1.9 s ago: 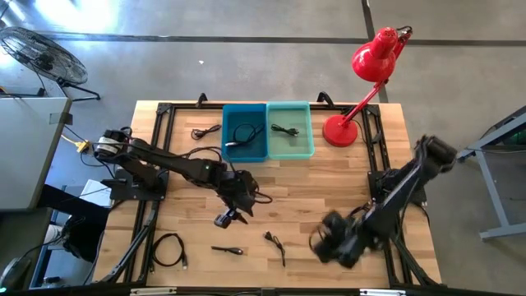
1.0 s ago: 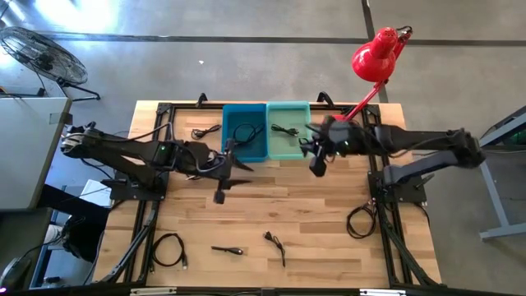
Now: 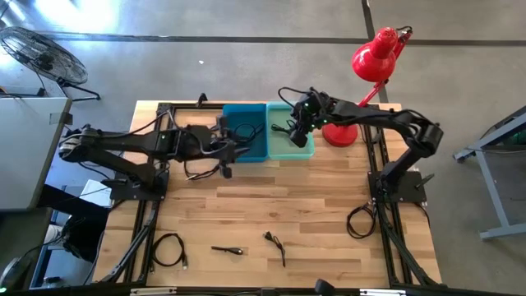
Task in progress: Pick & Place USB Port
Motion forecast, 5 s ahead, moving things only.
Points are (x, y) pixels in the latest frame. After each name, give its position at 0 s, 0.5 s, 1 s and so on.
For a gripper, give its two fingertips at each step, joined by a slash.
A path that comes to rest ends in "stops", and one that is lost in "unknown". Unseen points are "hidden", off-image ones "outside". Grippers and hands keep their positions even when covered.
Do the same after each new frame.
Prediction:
small bundled black cable: (291, 129) (290, 133) (283, 137) stops
coiled black USB cable: (362, 221) (362, 221) (362, 221) (362, 221) (362, 221) (362, 221) (362, 221) (362, 221) (361, 221) (352, 211) (330, 188)
robot's left gripper: (250, 138)/(251, 147) (249, 135)/(250, 144) (246, 141)/(246, 150) (243, 143)/(242, 152) (244, 147)/(243, 155) (245, 152)/(244, 160) (245, 159)/(244, 168) (244, 160)/(242, 169) (244, 160)/(242, 169) (243, 161)/(242, 170) (251, 160)/(249, 169)
robot's right gripper: (291, 129)/(291, 129) (290, 131)/(293, 127) (286, 114)/(293, 102) (327, 138)/(328, 121) (350, 183)/(351, 167) (351, 221)/(356, 209) (349, 228)/(359, 219) (346, 232)/(357, 223) (346, 231)/(355, 225) (349, 222)/(349, 221) (325, 198)/(325, 198)

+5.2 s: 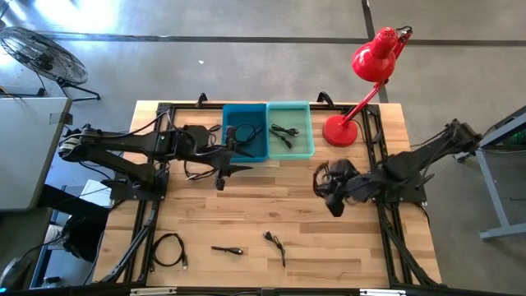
coiled black USB cable: (321, 179) (306, 170) (292, 183) (291, 184) (290, 184) (289, 185) (288, 187) (287, 186) (282, 189) (273, 187) (258, 167)
robot's left gripper: (255, 158)/(253, 167) (268, 159)/(266, 168) (274, 159)/(271, 169) (278, 171)/(272, 180) (283, 166)/(277, 175) (282, 167)/(276, 176) (285, 176)/(278, 184) (283, 181)/(276, 189) (286, 179)/(284, 183) (284, 179)/(283, 180) (252, 146)/(252, 148)
robot's right gripper: (317, 188)/(317, 188) (305, 182)/(305, 182) (293, 196)/(293, 196) (291, 196)/(291, 196) (291, 197)/(291, 197) (291, 196)/(291, 196) (288, 200)/(288, 200) (286, 196)/(286, 196) (286, 195)/(286, 195) (285, 194)/(284, 188) (289, 191)/(288, 181)

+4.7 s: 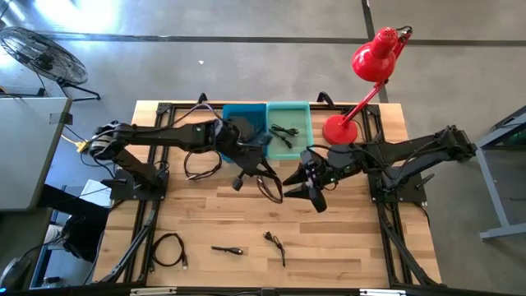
coiled black USB cable: (270, 186) (251, 154) (240, 136) (244, 141) stops
robot's left gripper: (277, 175)/(276, 177) (238, 132)/(237, 134) (242, 127)/(242, 128) (247, 119)/(245, 130) (217, 116)/(215, 130) (189, 124)/(189, 137) (191, 144)/(193, 156) (194, 146)/(196, 158) (196, 148)/(198, 159) (199, 151)/(200, 158) (200, 156)/(200, 156)
robot's right gripper: (285, 195)/(283, 185) (289, 183)/(290, 173) (289, 180)/(292, 170) (291, 180)/(294, 171) (293, 177)/(296, 167) stops

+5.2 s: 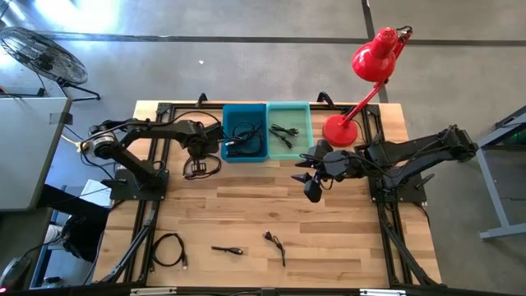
robot's right gripper: (292, 176)/(295, 166) (293, 176)/(296, 166) (292, 176)/(296, 165) (289, 173)/(292, 162) (281, 169)/(283, 157) (262, 178)/(262, 166) (264, 178)/(264, 166) (265, 180)/(265, 168) stops

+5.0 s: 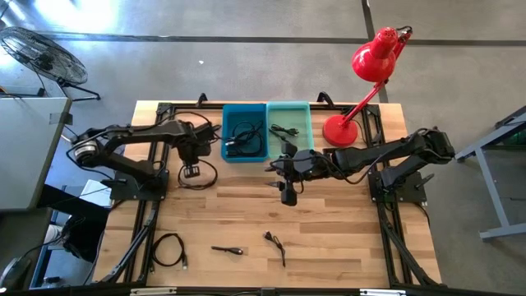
coiled black USB cable: (197, 174) (207, 161) (228, 145) (236, 139) (242, 137) stops
robot's left gripper: (194, 162)/(194, 163) (204, 149)/(204, 149) (227, 130)/(227, 130) (231, 116)/(232, 116) (236, 117)/(236, 118) (240, 122)/(240, 123) (241, 122)/(243, 126) (254, 131)/(252, 136) (223, 180)/(219, 186) (222, 198)/(220, 206) (219, 201)/(217, 208)
robot's right gripper: (265, 183)/(266, 172) (267, 180)/(268, 169) (277, 170)/(277, 157) (279, 173)/(280, 161) (280, 174)/(281, 162) (281, 175)/(282, 163) (281, 175)/(282, 164) (282, 178)/(282, 166) (283, 182)/(283, 170) (285, 190)/(284, 178) (288, 198)/(286, 185)

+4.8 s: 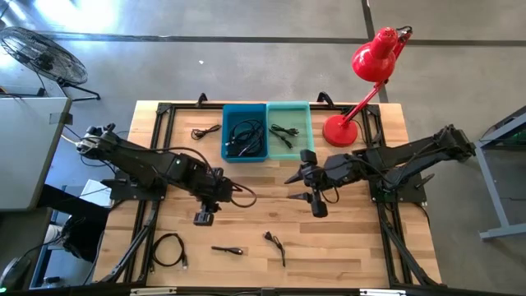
robot's left gripper: (223, 202)/(221, 209) (218, 198)/(216, 205) (213, 188)/(210, 196) (212, 189)/(210, 196) (235, 212)/(233, 219) (233, 227)/(230, 234) (225, 242)/(221, 249) (227, 241)/(225, 248) (223, 247)/(221, 254) (225, 246)/(223, 254) (228, 247)/(226, 254)
robot's right gripper: (287, 196)/(285, 184) (289, 197)/(287, 185) (288, 194)/(286, 181) (287, 194)/(286, 181) (289, 200)/(287, 188) (290, 200)/(287, 188) (290, 203)/(288, 191) (296, 223)/(293, 209) (299, 228)/(295, 214) stops

